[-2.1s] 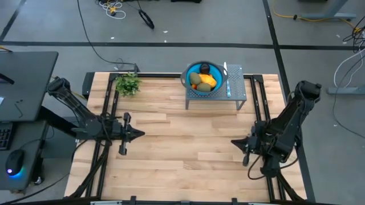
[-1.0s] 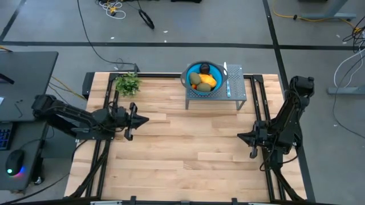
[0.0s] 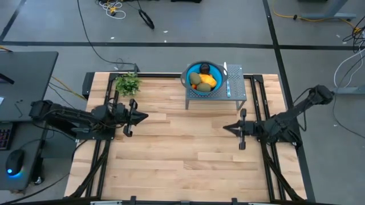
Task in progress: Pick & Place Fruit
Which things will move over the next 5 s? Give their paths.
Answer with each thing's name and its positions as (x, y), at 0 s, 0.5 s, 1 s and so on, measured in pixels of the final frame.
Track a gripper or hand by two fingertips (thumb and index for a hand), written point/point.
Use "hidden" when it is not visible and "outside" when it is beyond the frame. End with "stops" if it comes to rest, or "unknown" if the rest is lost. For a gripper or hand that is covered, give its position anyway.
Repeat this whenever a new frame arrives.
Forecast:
robot's right gripper: (223, 129)/(223, 128) (234, 118)/(234, 117) (232, 117)/(232, 116) (229, 117)/(229, 116) stops

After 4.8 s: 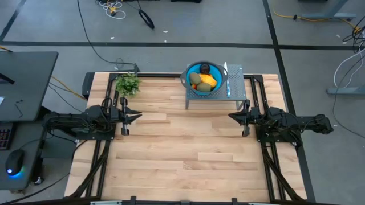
human hand: outside outside outside outside outside (0, 199)/(5, 189) (1, 173)/(13, 165) (0, 169)/(12, 155) (0, 170)/(10, 155) stops

